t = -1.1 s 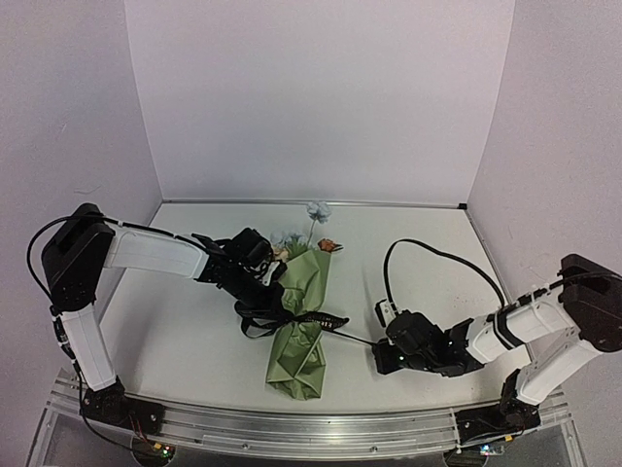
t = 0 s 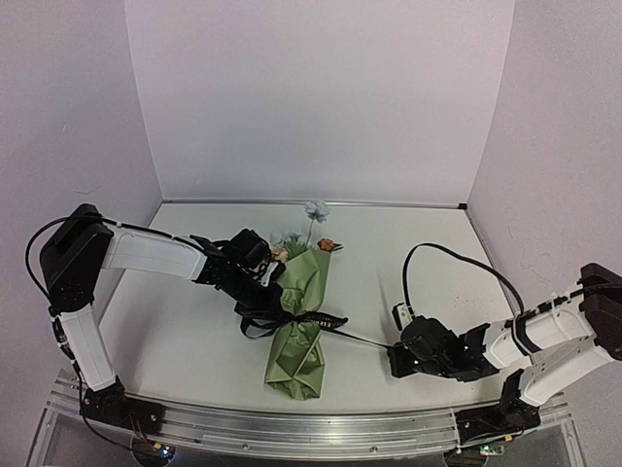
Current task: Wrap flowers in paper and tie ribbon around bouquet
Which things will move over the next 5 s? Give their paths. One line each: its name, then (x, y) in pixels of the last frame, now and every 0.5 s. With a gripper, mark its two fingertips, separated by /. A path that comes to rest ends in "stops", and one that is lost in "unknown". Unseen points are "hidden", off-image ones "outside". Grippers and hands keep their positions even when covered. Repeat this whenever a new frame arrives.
flower bouquet in green paper: (298, 312) (294, 310) (294, 310) (294, 310) (294, 310) (294, 310) (294, 310) (294, 307) (298, 296) stops
black ribbon with gold lettering: (294, 320) (297, 321) (297, 321) (297, 321) (299, 322) (301, 323) (301, 323) (301, 321) (301, 313) (301, 310) (300, 308)
left gripper: (294, 315)/(289, 319) (286, 306)/(279, 314) (257, 285)/(247, 290) (248, 294)/(240, 300) (243, 304)/(236, 310) (241, 307)/(235, 313) (242, 306)/(237, 311) (244, 303)/(240, 307) (242, 303)/(238, 307) (237, 301)/(233, 305) (232, 299)/(228, 303)
right gripper: (390, 347)/(388, 352) (392, 348)/(390, 357) (360, 307)/(355, 320) (342, 308)/(343, 321) (329, 312)/(335, 326) (324, 315)/(331, 330) (318, 312)/(325, 326) (321, 310)/(326, 318) (334, 300)/(336, 306) (349, 300)/(350, 305) (356, 301)/(356, 306)

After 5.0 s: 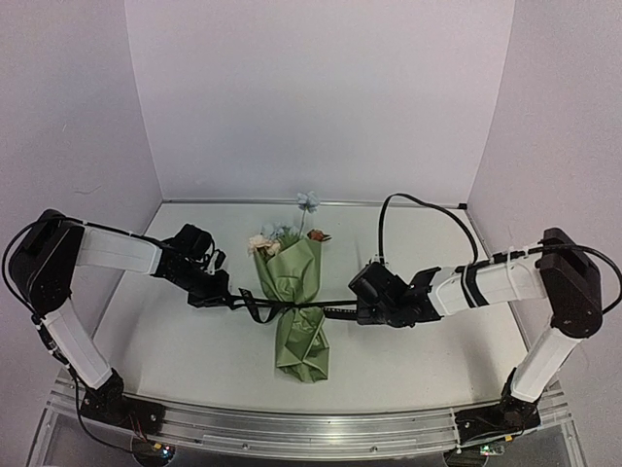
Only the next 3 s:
left gripper: (231, 299)/(227, 303) (227, 292)/(224, 297) (228, 272)/(220, 278) (229, 234)/(223, 239) (215, 199)/(210, 205) (209, 194)/(204, 199) (205, 190)/(200, 196)
right gripper: (357, 301)/(357, 306) (359, 299)/(358, 304) (353, 297)/(351, 311) (352, 284)/(351, 300) (404, 257)/(408, 277) (417, 267)/(419, 287) (426, 274)/(427, 295)

